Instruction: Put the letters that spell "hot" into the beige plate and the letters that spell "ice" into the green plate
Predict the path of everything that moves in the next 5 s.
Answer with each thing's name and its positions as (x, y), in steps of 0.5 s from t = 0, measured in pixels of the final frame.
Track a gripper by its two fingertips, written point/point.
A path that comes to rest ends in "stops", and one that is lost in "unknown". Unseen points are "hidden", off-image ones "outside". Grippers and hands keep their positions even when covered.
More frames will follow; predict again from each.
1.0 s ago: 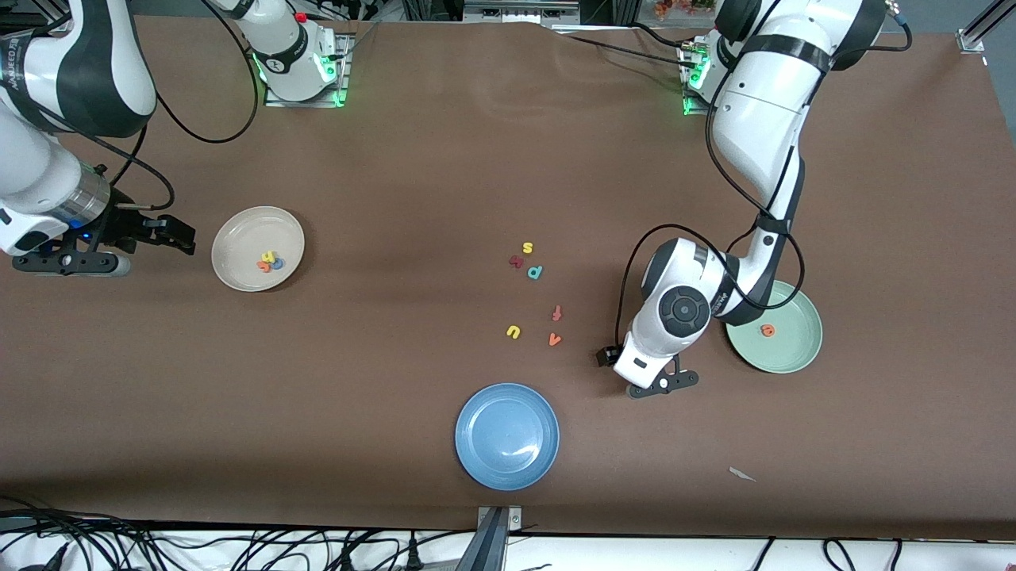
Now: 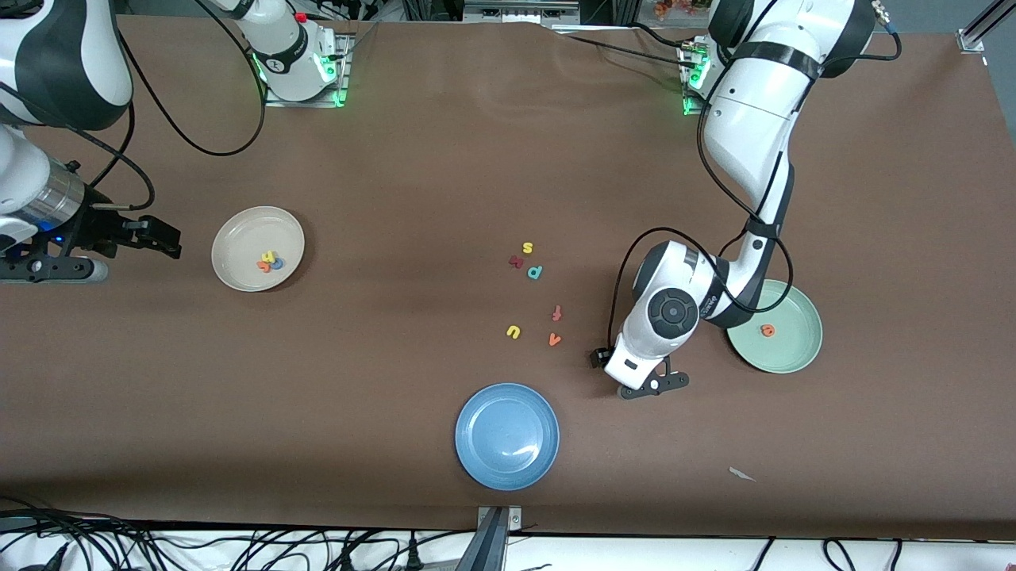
robot's left gripper: (602, 362)/(639, 353) (609, 362)/(632, 357) (611, 361)/(630, 356) (614, 359)/(628, 356) (615, 359)/(626, 356) (635, 350)/(647, 348) (682, 344)/(695, 344) (722, 335)/(736, 337) (749, 328)/(762, 330) (760, 325)/(785, 332) (773, 324)/(819, 337)
robot's right gripper: (119, 253)/(178, 254) (121, 254)/(179, 255) (120, 254)/(178, 254) (123, 254)/(181, 254) (134, 254)/(188, 256) stops

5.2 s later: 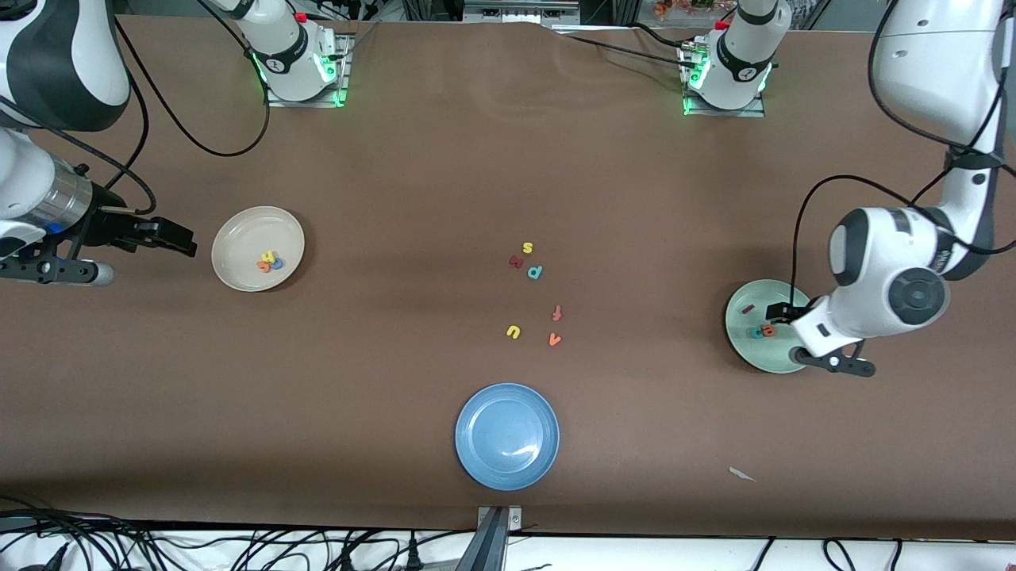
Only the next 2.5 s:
robot's left gripper: (774, 319)/(820, 328) (801, 298)/(847, 303) (816, 287)/(865, 291) (848, 256)/(904, 259) (861, 216)/(923, 220) (861, 202)/(924, 205)

